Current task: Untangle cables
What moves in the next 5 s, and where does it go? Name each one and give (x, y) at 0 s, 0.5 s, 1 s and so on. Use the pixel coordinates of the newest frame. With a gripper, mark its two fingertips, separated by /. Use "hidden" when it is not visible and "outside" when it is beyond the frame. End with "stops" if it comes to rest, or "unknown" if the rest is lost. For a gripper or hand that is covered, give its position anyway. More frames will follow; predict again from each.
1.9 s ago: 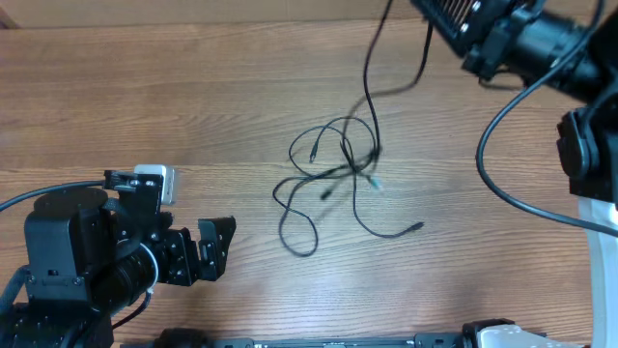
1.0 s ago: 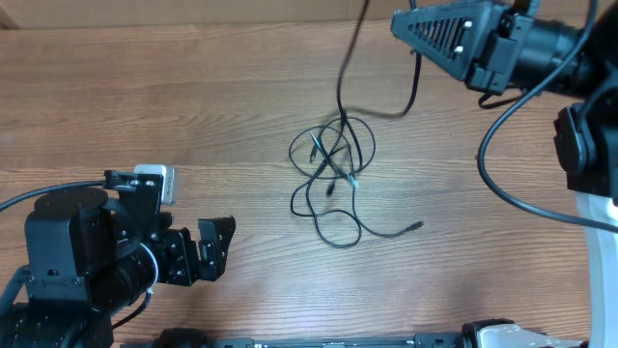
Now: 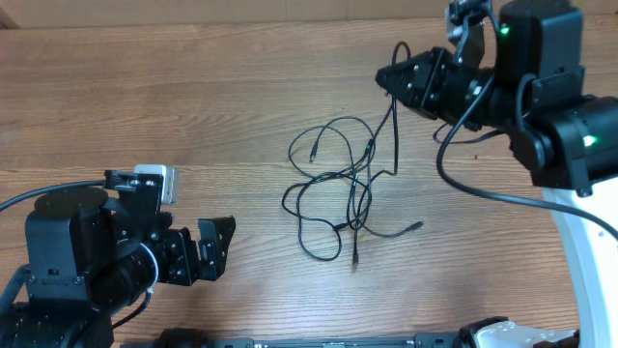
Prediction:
black cable with silver plugs: (378, 147) (370, 157) (357, 159) (325, 135) (294, 120) (315, 116) (382, 99) (416, 63) (393, 63) (452, 88) (483, 113)
looped black USB cable: (322, 206) (322, 206) (321, 205) (321, 202) (315, 206) (309, 211) stops
robot's left gripper: (174, 218)/(233, 222) (174, 217)/(233, 221) (209, 206)/(259, 219) (237, 176)/(278, 197) (258, 150)/(291, 157) (282, 150)/(311, 161) (260, 150)/(300, 154) (256, 154)/(297, 157) stops
robot's right gripper: (382, 83)/(382, 83) (379, 116)/(379, 116) (326, 122)/(326, 122) (283, 87)/(283, 87) (270, 53)/(270, 53) (316, 19)/(316, 19) outside outside outside outside/(569, 41) (567, 56)/(599, 95)

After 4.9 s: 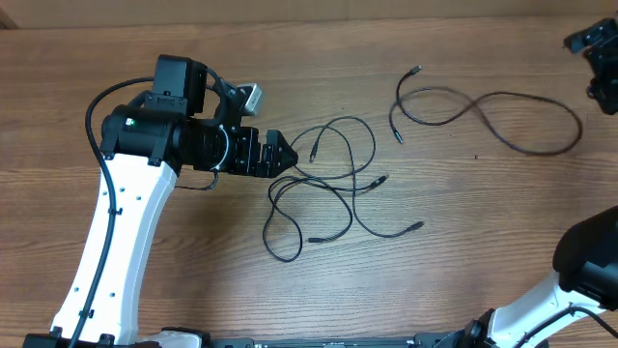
robot's right gripper: (568, 47)/(595, 88) (528, 84)/(556, 116) (477, 99)/(497, 123) (466, 99)/(485, 122) (463, 92)/(481, 114) (466, 76)/(485, 99) (524, 86)/(546, 114) (569, 130)/(586, 154) (562, 141)/(566, 146) (573, 79)/(573, 80) (570, 120)/(586, 147)

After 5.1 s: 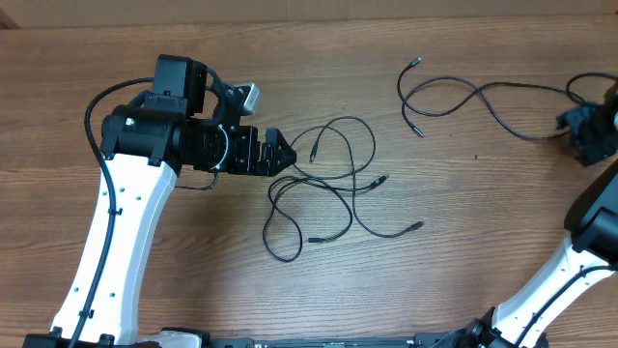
black cable with silver plugs: (486, 103) (484, 96) (486, 86) (489, 82) (489, 82) (489, 79) (489, 77) stops
robot's right gripper: (563, 130)/(580, 157) (560, 130)/(560, 130) (598, 16)/(609, 58) (495, 60)/(524, 89) (419, 93)/(446, 102) (418, 109)/(434, 113) (412, 97)/(413, 97) (453, 39)/(476, 48) (466, 71)/(484, 79) (443, 85)/(458, 94) (432, 62)/(460, 84)

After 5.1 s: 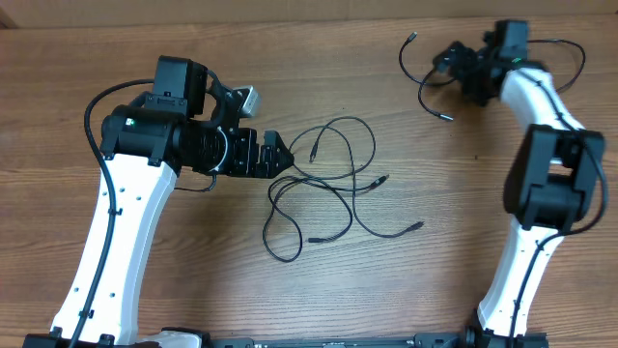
thin black cable: (348, 169) (348, 169) (348, 169) (348, 169) (348, 169) (348, 169) (348, 169) (348, 169) (348, 169) (352, 167) (368, 155)
robot's left gripper: (249, 160)/(292, 160) (246, 160)/(290, 160) (205, 161)/(248, 141) (181, 183)/(224, 157) (176, 184)/(220, 158) stops
robot's right gripper: (440, 61)/(468, 85) (516, 23)/(549, 58) (430, 77)/(472, 101) (312, 125)/(347, 131) (294, 131)/(325, 140) (290, 138)/(318, 149) (286, 124)/(309, 135) (284, 126)/(306, 135) (287, 140)/(292, 142) (316, 133)/(316, 133) (346, 125)/(346, 125)

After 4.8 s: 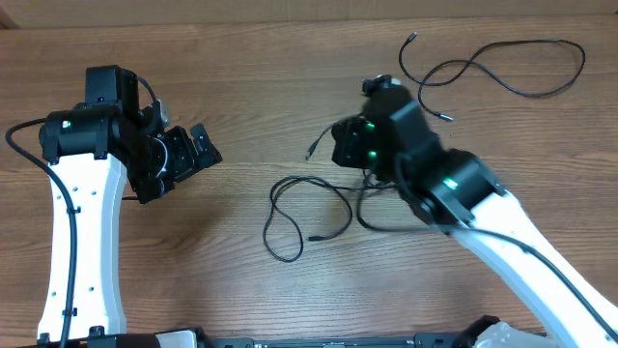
thin black cable: (362, 159) (380, 147) (379, 178) (373, 186) (368, 193) (364, 202) (348, 217) (318, 223) (335, 202) (370, 180) (405, 159)
looped black USB cable: (310, 211) (312, 212) (312, 212) (312, 212) (312, 212) (311, 214) (296, 225) (274, 233) stops
robot's left gripper: (176, 184)/(220, 158) (176, 184)/(220, 158) (176, 184)/(220, 158) (176, 184)/(220, 158) (176, 185)/(220, 158) (176, 184)/(220, 158) (176, 186)/(220, 159) (176, 187)/(220, 161) (191, 189)/(231, 162) (228, 179)/(263, 164) (237, 180)/(277, 168)
robot's right gripper: (338, 133)/(338, 133) (350, 127)/(350, 127) (349, 136)/(349, 136) (331, 161)/(331, 161) (333, 172)/(333, 172) (320, 185)/(320, 185) (277, 218)/(277, 218) (242, 209)/(242, 209) (290, 163)/(290, 163) (371, 113)/(371, 113) (462, 103)/(462, 103)

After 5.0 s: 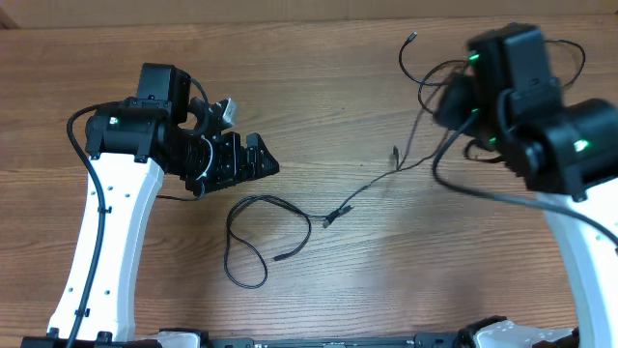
thin black cable: (405, 159) (463, 150) (477, 140) (471, 138) (466, 136) (457, 139) (450, 160) (440, 159) (440, 162) (454, 170) (468, 178)
robot's right gripper: (462, 103)/(462, 103) (544, 89)/(544, 89) (565, 87)/(565, 87) (566, 110)/(566, 110) (497, 99)/(497, 99) (484, 109)/(484, 109) (462, 135)/(462, 135) (430, 131)/(430, 131) (430, 147)/(430, 147) (472, 143)/(472, 143) (531, 136)/(535, 139)

